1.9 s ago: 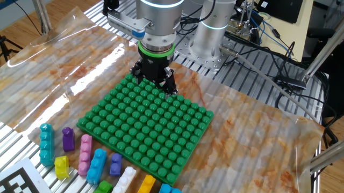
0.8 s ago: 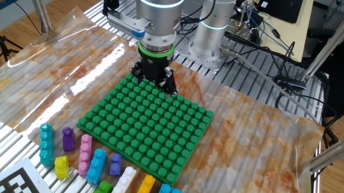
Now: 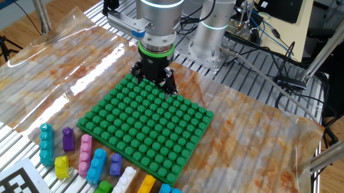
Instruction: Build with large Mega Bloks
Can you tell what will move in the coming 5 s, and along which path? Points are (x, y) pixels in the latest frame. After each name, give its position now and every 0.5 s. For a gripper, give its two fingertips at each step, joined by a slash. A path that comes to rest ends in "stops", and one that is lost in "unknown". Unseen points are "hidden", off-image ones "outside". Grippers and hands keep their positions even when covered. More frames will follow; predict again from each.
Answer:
gripper: (166, 96)/(140, 82) (166, 96)/(140, 82) (164, 95)/(141, 84) (158, 94)/(148, 89) (153, 92)/(153, 92) (152, 93)/(152, 93) (149, 102)/(149, 102) (149, 101)/(149, 101) (148, 102)/(148, 102) (137, 106)/(137, 106) (138, 105)/(138, 105)

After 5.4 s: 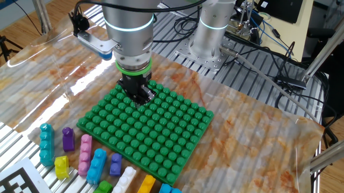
gripper: (138, 105)/(138, 105) (138, 104)/(138, 104) (138, 105)/(138, 105) (126, 110)/(124, 110) (103, 133)/(94, 126) (79, 142)/(69, 135) (61, 146)/(50, 139) (53, 150)/(42, 144) (55, 145)/(47, 141) (49, 146)/(49, 146) (51, 143)/(51, 143)

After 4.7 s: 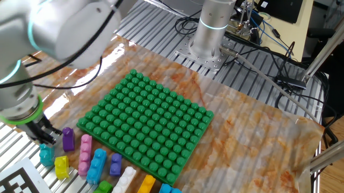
gripper: (50, 144)/(50, 144) (50, 144)/(50, 144) (51, 146)/(46, 144) (55, 145)/(36, 139) (56, 144)/(31, 136) (54, 145)/(31, 135) (56, 145)/(34, 136) (57, 149)/(34, 140) (58, 149)/(37, 142) (54, 149)/(39, 144) (51, 147)/(43, 144)

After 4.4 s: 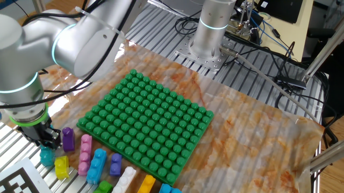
teal four-stud block: (47, 145) (47, 143) (46, 142) (45, 140) (46, 140) (49, 143) (65, 139) (79, 135) (92, 131) (96, 129) (97, 129)
gripper: (55, 150)/(39, 144) (51, 147)/(43, 144) (49, 145)/(41, 143) (47, 142)/(39, 139) (48, 141)/(40, 138) (52, 146)/(44, 142) (65, 144)/(57, 140) (81, 137)/(73, 133) (95, 132)/(87, 128) (99, 131)/(92, 127) (99, 132)/(92, 127)

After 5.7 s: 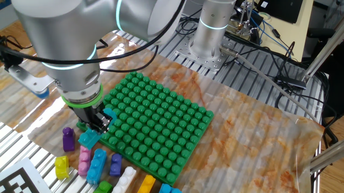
teal four-stud block: (98, 129) (104, 119) (111, 116) (115, 114) (117, 115) (117, 117) (117, 118) (118, 118) (118, 118) (120, 118) (121, 117)
gripper: (99, 129)/(92, 125) (106, 120)/(99, 115) (114, 117)/(107, 112) (118, 116)/(111, 112) (119, 117)/(113, 113) (119, 119)/(113, 115) (119, 120)/(113, 116) (120, 120)/(113, 116) (120, 120)/(114, 116) (122, 119)/(115, 115) (123, 120)/(117, 116)

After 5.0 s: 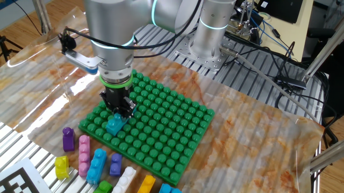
gripper: (123, 119)/(117, 116) (124, 120)/(117, 117) (124, 120)/(118, 117) (123, 122)/(117, 118) (128, 122)/(114, 112) (129, 116)/(111, 104) (126, 112)/(112, 104) (121, 111)/(118, 109) (120, 111)/(120, 111) stops

